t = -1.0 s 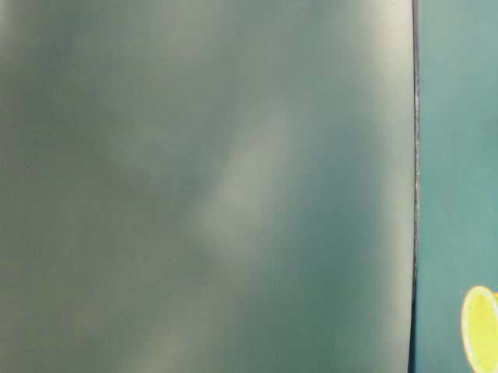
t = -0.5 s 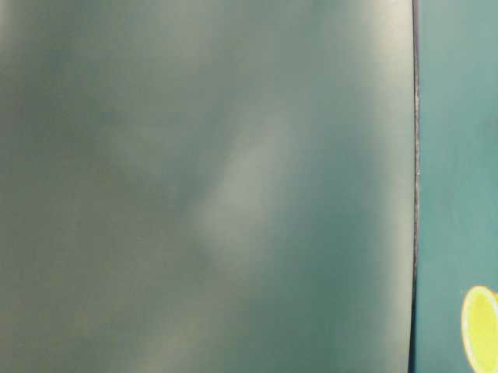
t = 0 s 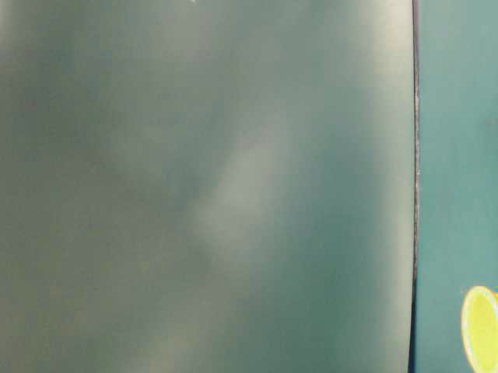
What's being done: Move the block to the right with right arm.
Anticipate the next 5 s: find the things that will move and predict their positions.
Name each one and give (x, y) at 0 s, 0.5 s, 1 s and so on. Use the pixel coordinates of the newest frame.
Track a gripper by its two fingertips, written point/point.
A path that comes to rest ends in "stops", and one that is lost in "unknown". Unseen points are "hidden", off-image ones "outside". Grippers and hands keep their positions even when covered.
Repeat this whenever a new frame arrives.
orange block: hidden hidden hidden hidden hidden hidden (437, 56) (392, 23) hidden hidden hidden
black robot gripper: outside (312, 49)/(306, 58) (427, 85)/(412, 92) (493, 73)/(496, 44) (496, 72)/(496, 47) outside (451, 54)/(436, 61) outside outside outside outside

